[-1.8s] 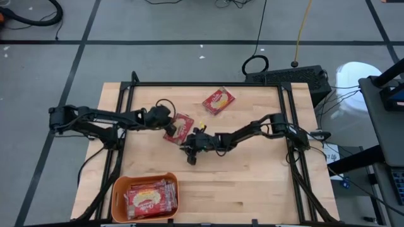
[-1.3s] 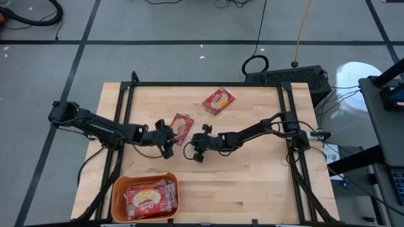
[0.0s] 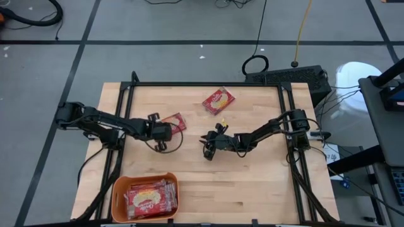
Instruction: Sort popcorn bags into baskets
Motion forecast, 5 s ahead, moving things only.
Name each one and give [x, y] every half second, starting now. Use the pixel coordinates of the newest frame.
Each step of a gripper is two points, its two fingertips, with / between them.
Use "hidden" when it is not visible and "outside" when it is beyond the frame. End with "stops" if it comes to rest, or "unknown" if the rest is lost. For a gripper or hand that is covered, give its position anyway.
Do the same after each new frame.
red popcorn bag: [171, 125] [170, 124] [169, 123] [174, 131] [179, 146] [183, 150] [184, 146] [184, 143] [185, 143] [183, 147] [177, 152]
robot's left gripper: [163, 128]/[164, 132] [169, 128]/[171, 136] [171, 130]/[171, 132] [173, 134]/[173, 134] [173, 149]/[173, 149] [177, 152]/[177, 152] [178, 145]/[177, 149] [181, 139]/[181, 149] [182, 141]/[182, 144] [180, 148]/[180, 149] [171, 147]/[171, 149]
robot's right gripper: [199, 141]/[200, 138] [199, 141]/[200, 138] [199, 142]/[200, 139] [198, 144]/[199, 141] [193, 151]/[194, 141] [187, 155]/[188, 146] [188, 150]/[188, 149] [188, 143]/[188, 143] [188, 144]/[189, 143] [188, 149]/[189, 144] [195, 154]/[196, 144]

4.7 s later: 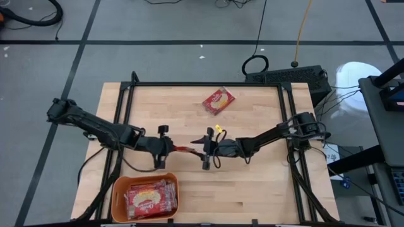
red popcorn bag: [182, 149] [174, 153] [166, 167] [158, 180] [151, 192] [146, 201] [146, 204] stops
robot's left gripper: [177, 149]/[177, 150] [168, 151]/[167, 153] [158, 163]/[158, 164] [153, 177]/[153, 179] [148, 186]/[149, 188] [146, 195]/[146, 197] [146, 206]/[146, 213] [148, 208]/[147, 220] [168, 191]/[167, 198] [180, 155]/[180, 158] [177, 130]/[178, 132]
robot's right gripper: [189, 151]/[190, 143] [199, 155]/[201, 146] [202, 158]/[203, 148] [203, 158]/[204, 149] [203, 158]/[204, 149] [203, 158]/[204, 149] [203, 159]/[204, 150] [203, 159]/[204, 150] [205, 157]/[206, 148] [205, 153]/[206, 144] [203, 141]/[206, 133]

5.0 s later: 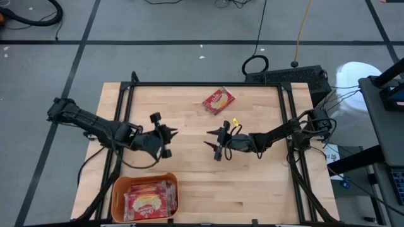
red popcorn bag: [218, 101] [218, 101] [218, 101] [218, 101] [218, 101] [214, 111] [205, 137] [206, 139] [205, 134] [205, 130] [205, 130]
robot's left gripper: [177, 130]/[178, 132] [178, 132]/[179, 134] [179, 134]/[179, 136] [179, 134]/[179, 136] [179, 134]/[180, 136] [179, 134]/[179, 136] [181, 138]/[181, 140] [189, 141]/[189, 150] [190, 141]/[191, 151] [190, 129]/[192, 138] [194, 128]/[195, 135]
robot's right gripper: [203, 141]/[206, 133] [207, 125]/[211, 119] [212, 113]/[215, 106] [212, 116]/[215, 109] [211, 116]/[214, 112] [207, 127]/[207, 127] [206, 157]/[206, 157] [208, 147]/[208, 147] [207, 136]/[207, 136] [206, 130]/[206, 130] [206, 129]/[206, 129]

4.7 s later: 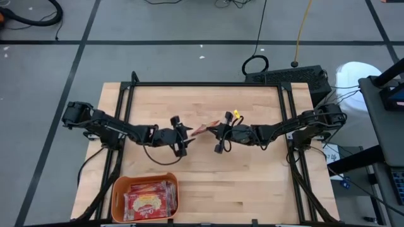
red popcorn bag: [205, 129] [205, 130] [205, 130] [206, 129] [202, 136] [199, 141] [197, 143] [196, 139] stops
robot's left gripper: [193, 129]/[195, 139] [196, 131]/[197, 134] [200, 132]/[201, 137] [200, 133]/[200, 135] [197, 138]/[197, 139] [194, 142]/[194, 145] [190, 142]/[190, 145] [183, 135]/[185, 143] [183, 134]/[184, 142] [185, 133]/[186, 141] [186, 136]/[187, 142]
robot's right gripper: [206, 129]/[206, 129] [206, 129]/[206, 129] [206, 130]/[206, 130] [206, 130]/[206, 130] [208, 143]/[209, 136] [202, 146]/[203, 140] [201, 144]/[202, 144] [201, 140]/[201, 140] stops

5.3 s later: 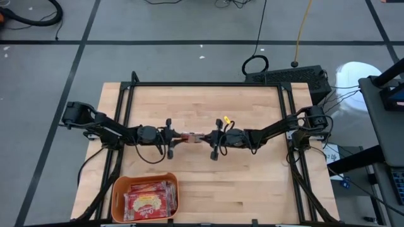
red popcorn bag: [194, 137] [191, 138] [184, 146] [176, 161] [160, 180] [149, 193] [149, 196] stops
robot's left gripper: [187, 137]/[188, 139] [187, 139]/[187, 140] [180, 145]/[180, 146] [169, 159]/[169, 161] [151, 176]/[151, 177] [136, 194]/[136, 196] [138, 193]/[138, 195] [139, 192]/[139, 194] [139, 194]/[140, 198] [145, 193]/[145, 198] [143, 178]/[144, 183]
robot's right gripper: [199, 138]/[199, 138] [199, 140]/[200, 137] [204, 146]/[206, 140] [207, 158]/[209, 152] [211, 168]/[213, 162] [211, 170]/[213, 163] [212, 170]/[213, 164] [214, 175]/[216, 168] stops

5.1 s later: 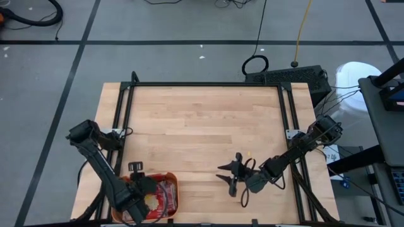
robot's left gripper: [143, 177]/[143, 183] [148, 172]/[148, 181] [146, 175]/[146, 176] [142, 186]/[142, 188] [138, 194]/[138, 195] [140, 192]/[140, 194] [141, 189]/[141, 191] [142, 179]/[142, 180] [141, 193]/[140, 194] [142, 197]/[142, 201] [143, 201]/[143, 206]
robot's right gripper: [216, 175]/[218, 169] [217, 173]/[219, 166] [217, 173]/[219, 167] [217, 172]/[219, 166] [217, 172]/[219, 166] [217, 172]/[219, 166] [217, 171]/[219, 164] [216, 168]/[218, 162] stops

